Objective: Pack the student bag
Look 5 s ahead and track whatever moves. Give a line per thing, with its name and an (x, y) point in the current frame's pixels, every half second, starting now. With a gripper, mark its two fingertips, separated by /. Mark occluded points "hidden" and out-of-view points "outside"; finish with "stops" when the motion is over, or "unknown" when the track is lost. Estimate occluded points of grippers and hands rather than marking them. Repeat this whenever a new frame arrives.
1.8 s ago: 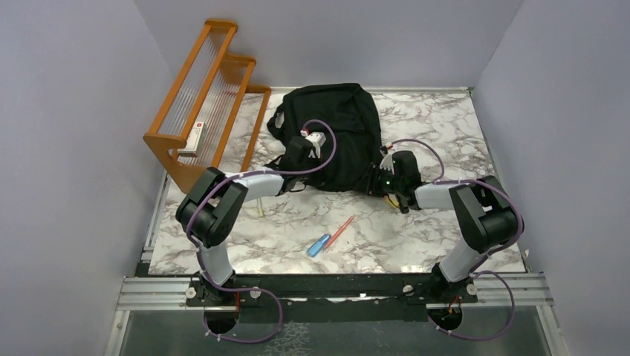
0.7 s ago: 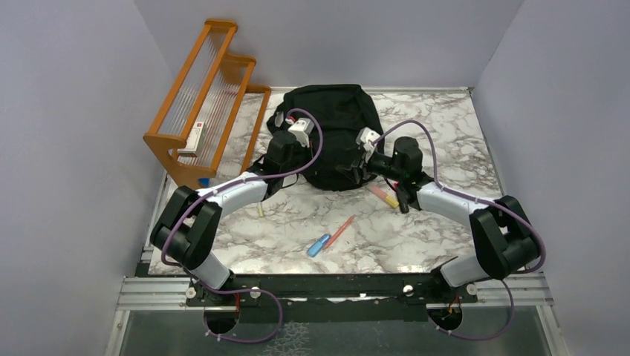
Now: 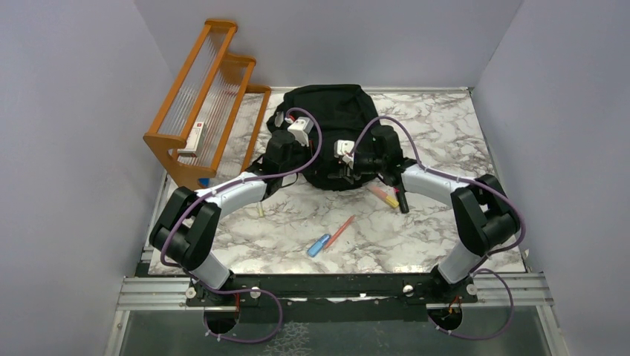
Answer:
black backpack: (331, 136) (333, 137) (336, 138) (337, 140) (339, 140) (340, 141) (345, 143) stops
robot's left gripper: (325, 160)/(325, 160) (320, 156)/(320, 156) (298, 140)/(298, 140) (298, 129)/(298, 129) (294, 121)/(298, 121) (285, 118)/(294, 118) (335, 141)/(344, 144) (340, 175)/(349, 178) stops
robot's right gripper: (327, 176)/(328, 163) (328, 171)/(328, 171) (336, 173)/(336, 173) (341, 172)/(341, 172) (340, 178)/(341, 173) (339, 158)/(346, 150) (365, 128)/(375, 128) (369, 121)/(378, 124) (367, 122)/(371, 124) (368, 123)/(368, 123) (357, 119)/(357, 119)

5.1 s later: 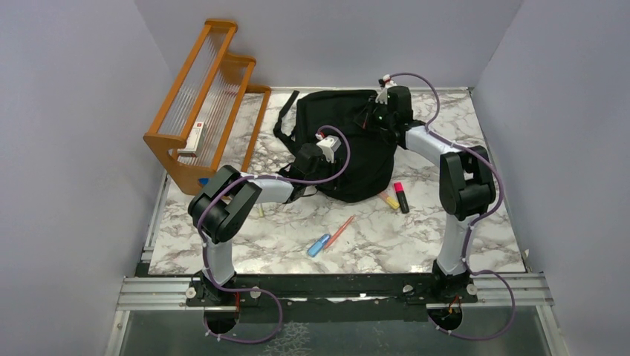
robot's left gripper: (341, 178)/(349, 181) (343, 179)/(351, 182) (344, 181)/(352, 184) (344, 183)/(352, 186) (345, 180)/(353, 184) (322, 149)/(332, 151) (307, 122)/(320, 124) (293, 129)/(306, 130) (244, 178)/(263, 170) (247, 194)/(262, 189) (256, 190)/(259, 189)
robot's right gripper: (353, 120)/(353, 120) (318, 124)/(318, 124) (299, 133)/(299, 133) (293, 142)/(293, 141) (301, 115)/(310, 110) (353, 110)/(365, 108) (353, 145)/(365, 146) (347, 159)/(357, 160) (347, 160)/(357, 161) stops

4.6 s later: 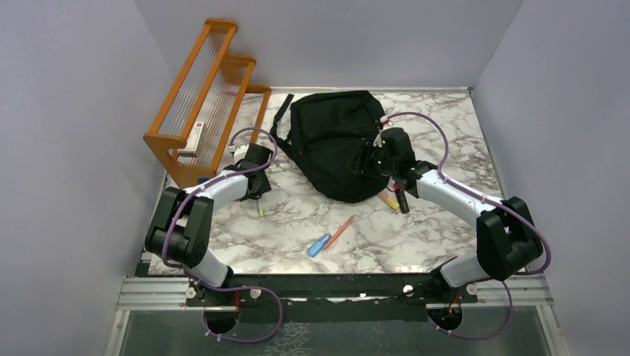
white and yellow pen: (259, 200) (261, 199) (281, 173) (312, 154) (325, 150) (325, 148) (354, 146) (363, 154) (367, 158) stops
robot's left gripper: (248, 194)/(262, 189) (258, 189)/(258, 189) (277, 160)/(277, 160) (318, 139)/(318, 139) (327, 136)/(327, 136) (327, 133)/(328, 133) (312, 112)/(325, 114) (310, 115)/(323, 122) (323, 125)/(334, 135) (323, 125)/(332, 135) (327, 125)/(327, 125)
robot's right gripper: (348, 165)/(359, 166) (348, 165)/(359, 166) (338, 157)/(347, 155) (321, 156)/(326, 156) (321, 152)/(325, 152) (322, 149)/(322, 149) (351, 147)/(351, 147) (363, 158)/(363, 158) stops

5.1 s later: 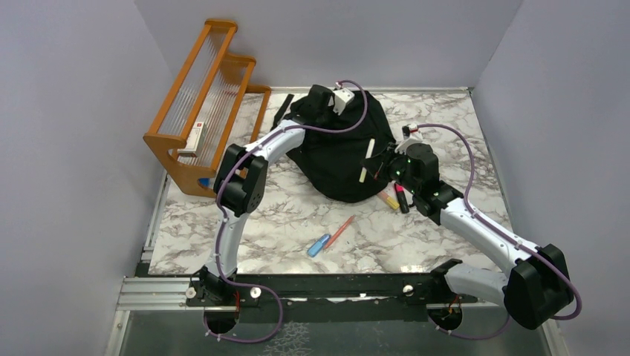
white and yellow pen: (367, 160) (355, 153) (344, 145) (337, 138) (337, 132) (339, 125) hidden hidden hidden hidden hidden
robot's left gripper: (328, 123)/(328, 123) (330, 119)/(330, 119) (332, 118)/(332, 118) (333, 118)/(333, 118) (335, 119)/(335, 119) (337, 120)/(337, 120) (342, 122)/(342, 122) (345, 124)/(345, 124) (318, 108)/(332, 118) (323, 104)/(337, 118) (328, 109)/(337, 122)
robot's right gripper: (365, 161)/(365, 161) (355, 162)/(355, 162) (340, 150)/(340, 151) (331, 140)/(331, 140) (331, 138)/(331, 138) (334, 127)/(334, 127) (342, 120)/(342, 120) (336, 108)/(339, 115) (337, 110)/(341, 117) stops

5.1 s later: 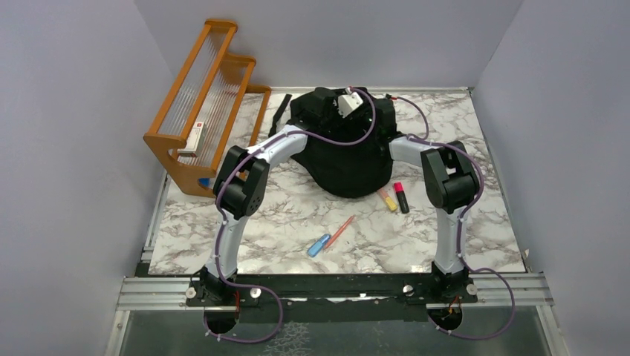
black backpack: (339, 140) (339, 140) (330, 143) (325, 144) stops
black highlighter with pink cap: (402, 198) (402, 198) (402, 198) (402, 198) (402, 198) (403, 199) (406, 196) (390, 163) (349, 135) (314, 141) (317, 137)
robot's left gripper: (325, 109)/(333, 119) (327, 114)/(327, 114) (311, 115)/(311, 115) (303, 124)/(303, 124) stops
robot's right gripper: (339, 110)/(343, 119) (340, 114)/(345, 122) (349, 132)/(357, 137) (378, 176)/(389, 182) (389, 182)/(404, 187) (399, 194)/(413, 198) (402, 198)/(407, 199) (398, 150)/(404, 153) (340, 124)/(344, 127) (312, 145)/(316, 148) (310, 137)/(314, 140)

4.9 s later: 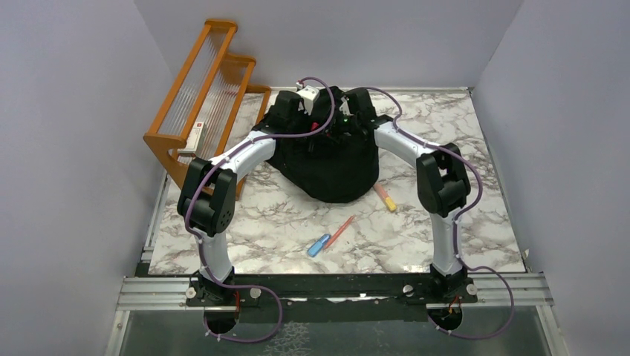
black highlighter with pink cap: (313, 138) (328, 134) hidden hidden hidden hidden hidden hidden hidden hidden hidden
robot's right gripper: (310, 137)/(314, 140) (312, 127)/(315, 132) (318, 122)/(319, 127) (318, 118)/(323, 127) (336, 124)/(343, 129) (353, 187)/(364, 191) (350, 209)/(360, 214) (354, 217)/(365, 223) (339, 225)/(351, 230) (337, 231)/(347, 235) (342, 233)/(344, 234)

